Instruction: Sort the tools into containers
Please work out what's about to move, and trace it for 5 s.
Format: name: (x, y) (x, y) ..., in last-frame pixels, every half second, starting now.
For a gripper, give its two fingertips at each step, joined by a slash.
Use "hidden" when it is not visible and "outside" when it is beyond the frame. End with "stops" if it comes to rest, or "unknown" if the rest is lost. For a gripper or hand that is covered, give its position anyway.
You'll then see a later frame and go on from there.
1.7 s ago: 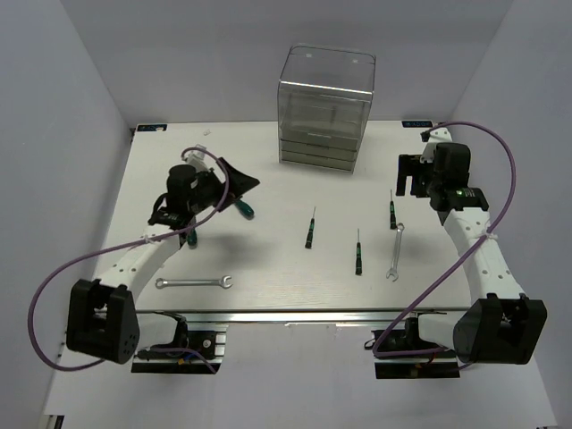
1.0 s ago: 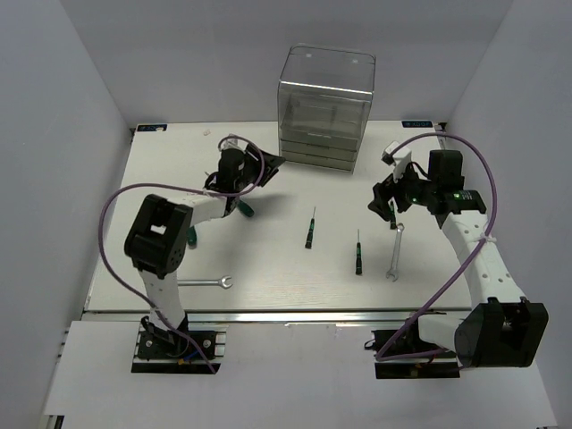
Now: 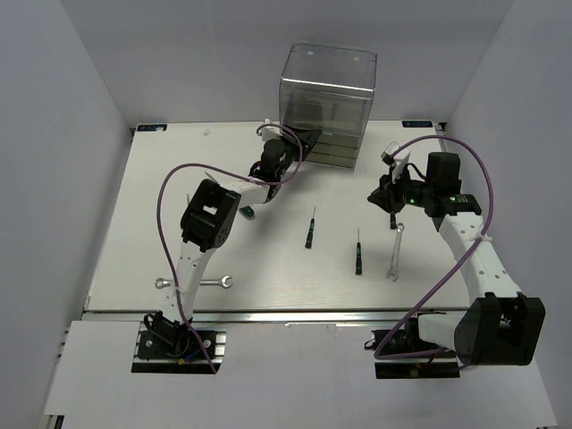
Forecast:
robot's left gripper: (315, 139)/(320, 131) (319, 129)/(319, 129) (313, 135)/(313, 135) (313, 128)/(313, 128) (311, 110)/(311, 110) (308, 110)/(308, 110) (307, 99)/(307, 99) (307, 99)/(307, 99) (307, 99)/(307, 99) (307, 97)/(307, 97) (307, 93)/(308, 93)
robot's right gripper: (368, 197)/(371, 194) (368, 198)/(371, 196) (368, 201)/(370, 198) (367, 203)/(371, 198) (358, 218)/(365, 205) (340, 238)/(337, 216) (338, 192)/(342, 175) (322, 208)/(321, 193) (288, 229)/(291, 214) (280, 226)/(286, 208) (256, 225)/(266, 210)

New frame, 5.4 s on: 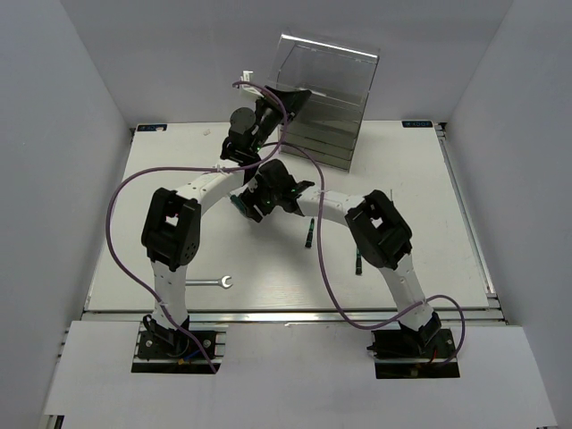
large green-handled screwdriver: (233, 198) (233, 198) (233, 197) (248, 196) (285, 190) (303, 169) (314, 147) (320, 131) (323, 128) (325, 121) (328, 116)
robot's right gripper: (246, 215)/(257, 200) (240, 213)/(251, 200) (241, 210)/(247, 203) (264, 207)/(270, 201) (296, 209)/(303, 203) (313, 183)/(320, 176) (327, 170)/(335, 163) (329, 148)/(338, 140) (328, 143)/(334, 134) (331, 126)/(337, 118) (333, 126)/(337, 117)

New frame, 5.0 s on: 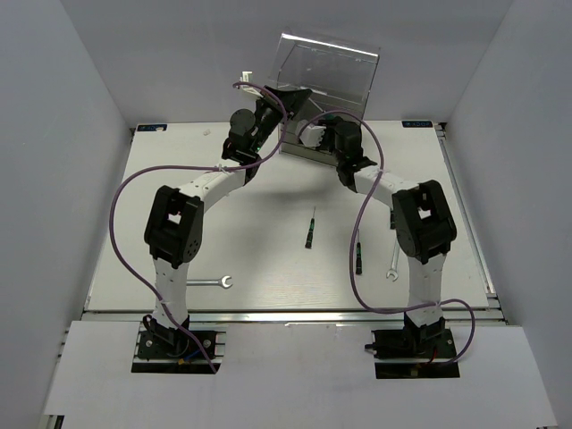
robot's left gripper: (308, 90)/(309, 90) (308, 89)/(308, 89) (309, 89)/(309, 89) (309, 89)/(309, 89) (309, 89)/(309, 89) (309, 89)/(309, 89) (309, 89)/(309, 89) (297, 114)/(305, 105) (249, 136)/(257, 129) (196, 218)/(214, 210) (183, 232)/(202, 227)
robot's right gripper: (333, 126)/(337, 117) (336, 122)/(339, 112) (334, 124)/(338, 111) (332, 137)/(332, 135) (334, 123)/(335, 122) (344, 96)/(344, 96) (344, 85)/(344, 85) (344, 84)/(344, 84) (343, 90)/(343, 90) (343, 98)/(343, 98) (343, 101)/(343, 101)

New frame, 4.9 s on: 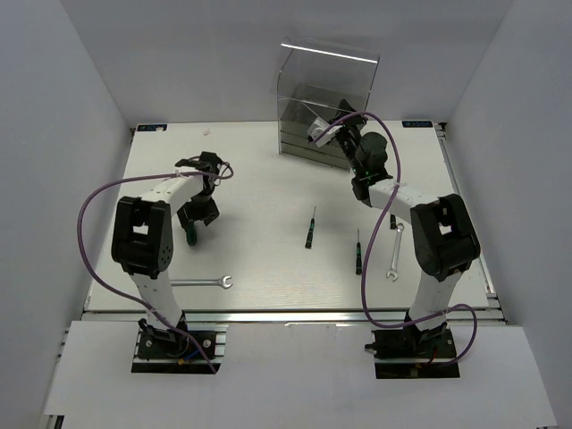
large green-handled screwdriver: (190, 224) (190, 224) (212, 203) (272, 162) (302, 132) (306, 111) (310, 104) (312, 102) (316, 118) stops
robot's left gripper: (185, 230)/(204, 224) (184, 242)/(195, 239) (199, 238)/(208, 234) (277, 182)/(282, 178) (309, 145)/(312, 139) (317, 130)/(319, 124) (320, 122)/(322, 114) (320, 114)/(322, 106) (318, 120)/(321, 108) (320, 114)/(320, 114) (308, 142)/(308, 142)

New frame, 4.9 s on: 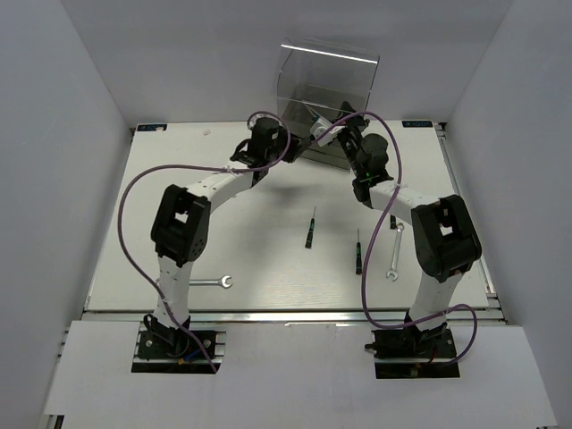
clear plastic organizer with lid and drawers: (325, 105) (325, 105) (325, 105) (325, 105) (326, 104) (326, 105) (324, 108) (321, 114) stops
robot's left gripper: (310, 142)/(310, 142) (248, 178)/(258, 167) (258, 163)/(263, 157) (307, 160)/(311, 151) (316, 149)/(319, 141) (319, 141)/(319, 141) (309, 153)/(309, 153) (298, 172)/(299, 169) (291, 182)/(296, 170) (271, 190)/(276, 187) (247, 222)/(256, 218)
robot's right gripper: (345, 102)/(345, 102) (339, 134)/(346, 123) (328, 162)/(328, 162) (353, 179)/(367, 165) (360, 190)/(372, 179) (360, 194)/(372, 183) (361, 195)/(373, 185) (366, 196)/(381, 188) (369, 205)/(388, 197) (391, 200)/(398, 198) (392, 210)/(405, 208)

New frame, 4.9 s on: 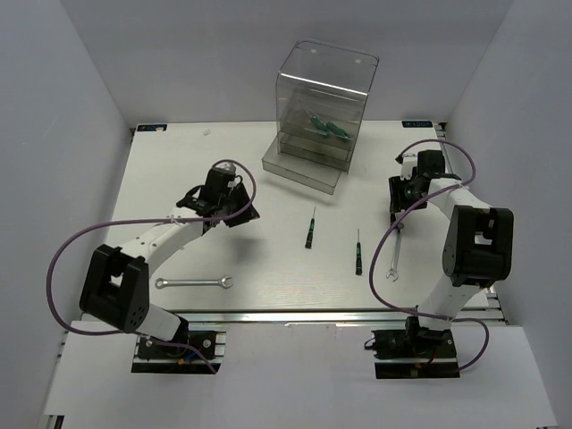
small black and green screwdriver: (392, 212) (392, 212) (380, 194) (334, 158) (310, 161) (304, 177) stops
small black and green screwdriver: (311, 230) (311, 230) (311, 230) (311, 230) (311, 230) (311, 230) (310, 230) (302, 234) (302, 206) (309, 160) (315, 162)
robot's left gripper: (249, 219)/(258, 215) (238, 220)/(247, 214) (250, 219)/(259, 216) (266, 225)/(279, 224) (287, 229)/(301, 230) (299, 224)/(311, 226) (306, 231)/(313, 232) (302, 233)/(304, 234) (307, 211)/(309, 211) (313, 162)/(314, 161) (311, 156)/(314, 146)
robot's right gripper: (391, 210)/(405, 208) (389, 213)/(396, 212) (380, 207)/(382, 206) (325, 168)/(326, 166) (308, 163)/(311, 157) (322, 156)/(329, 148) (356, 181)/(365, 175) (363, 193)/(373, 187) (364, 205)/(375, 199) (367, 215)/(378, 210) (364, 224)/(383, 217)

